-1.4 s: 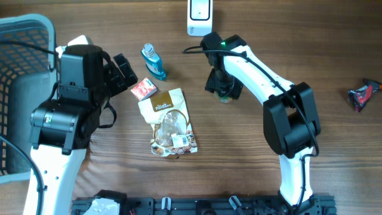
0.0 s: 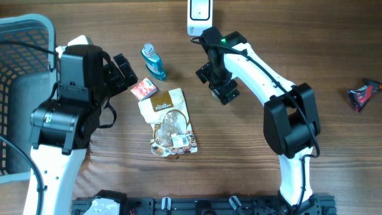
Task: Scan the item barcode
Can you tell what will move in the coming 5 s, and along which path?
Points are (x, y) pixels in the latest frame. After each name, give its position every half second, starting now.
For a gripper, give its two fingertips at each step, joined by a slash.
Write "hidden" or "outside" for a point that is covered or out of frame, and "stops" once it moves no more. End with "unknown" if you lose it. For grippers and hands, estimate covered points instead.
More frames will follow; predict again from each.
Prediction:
robot's right gripper: (206, 83)/(223, 103) (211, 82)/(224, 104) (214, 89)/(223, 103) (209, 91)/(229, 102) (210, 89)/(232, 101) (209, 83)/(229, 99) (213, 83)/(231, 97) (216, 91)/(230, 102) (215, 92)/(229, 102) (213, 91)/(232, 100) (213, 91)/(235, 98)

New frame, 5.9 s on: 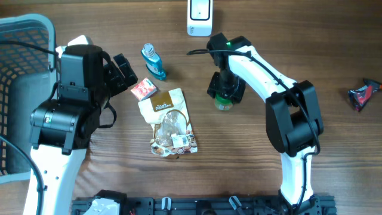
green-lidded jar: (224, 100) (210, 99) (204, 98) (198, 76) hidden hidden hidden (201, 6) (204, 7) hidden hidden
robot's right gripper: (216, 98)/(233, 104) (200, 96)/(216, 107) (190, 92)/(205, 106) (188, 71)/(203, 81) (198, 12)/(215, 17) (202, 2)/(218, 5) outside (192, 1)/(210, 0) (193, 3)/(211, 1) outside/(264, 1) (334, 32)/(348, 46)

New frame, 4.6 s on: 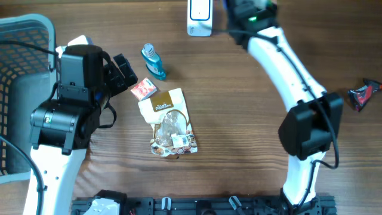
robot's left gripper: (92, 79)/(125, 62) (92, 79)/(125, 62) (92, 79)/(125, 62) (92, 79)/(125, 62) (92, 79)/(125, 62) (92, 79)/(125, 62) (91, 78)/(124, 61) (99, 62)/(134, 51) (108, 25)/(142, 31) (138, 37)/(162, 51) (142, 42)/(164, 57)
robot's right gripper: (260, 10)/(279, 14) (352, 37)/(363, 53) (353, 56)/(361, 72) (353, 65)/(358, 86) (358, 62)/(364, 88) (374, 8)/outside (262, 38)/(284, 64) (284, 64)/(303, 89) (282, 70)/(300, 94) (281, 69)/(300, 93) (281, 67)/(299, 91)

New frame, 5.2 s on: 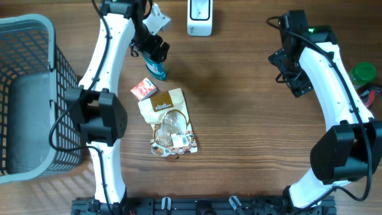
blue mouthwash bottle: (153, 62) (153, 63) (153, 63) (154, 64) (157, 66) (184, 76) (208, 85) stops
robot's left gripper: (143, 45)/(164, 59) (142, 50)/(161, 63) (143, 52)/(159, 64) (143, 54)/(158, 66) (147, 55)/(162, 67) (176, 65)/(194, 75) (199, 77)/(217, 85) (197, 78)/(223, 87) (171, 31)/(206, 46) (92, 23)/(127, 21) (109, 45)/(139, 44)
robot's right gripper: (281, 67)/(299, 91) (281, 66)/(299, 90) (281, 66)/(299, 90) (281, 66)/(299, 90) (281, 65)/(299, 90) (281, 65)/(299, 90) (281, 66)/(299, 90) (282, 66)/(300, 90) (282, 71)/(302, 94) (224, 52)/(249, 73) (204, 64)/(228, 83)

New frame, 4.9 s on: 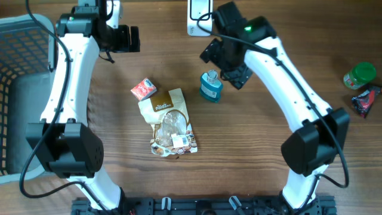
blue mouthwash bottle: (211, 86) (211, 86) (211, 86) (215, 94) (203, 85) (200, 77) (202, 70) (202, 33) (207, 3) (190, 1) (185, 3)
robot's right gripper: (207, 62)/(231, 82) (199, 74)/(223, 91) (201, 80)/(220, 93) (204, 87)/(223, 99) (192, 72)/(209, 89) (201, 57)/(213, 79) (200, 53)/(211, 76) (204, 26)/(218, 42) outside (194, 3)/outside (189, 8)/outside

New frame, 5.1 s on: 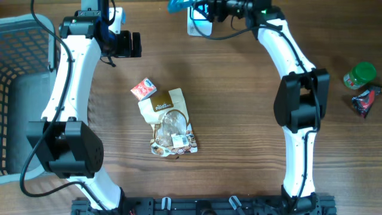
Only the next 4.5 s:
blue mouthwash bottle: (186, 3) (186, 4) (187, 5) (189, 5) (186, 6) (234, 11) (295, 18) (355, 25) (366, 46) (378, 67)
robot's right gripper: (193, 4)/outside (192, 7)/outside (194, 8)/outside (197, 5)/outside (196, 3)/outside outside outside (369, 0)/outside outside (380, 51)/outside

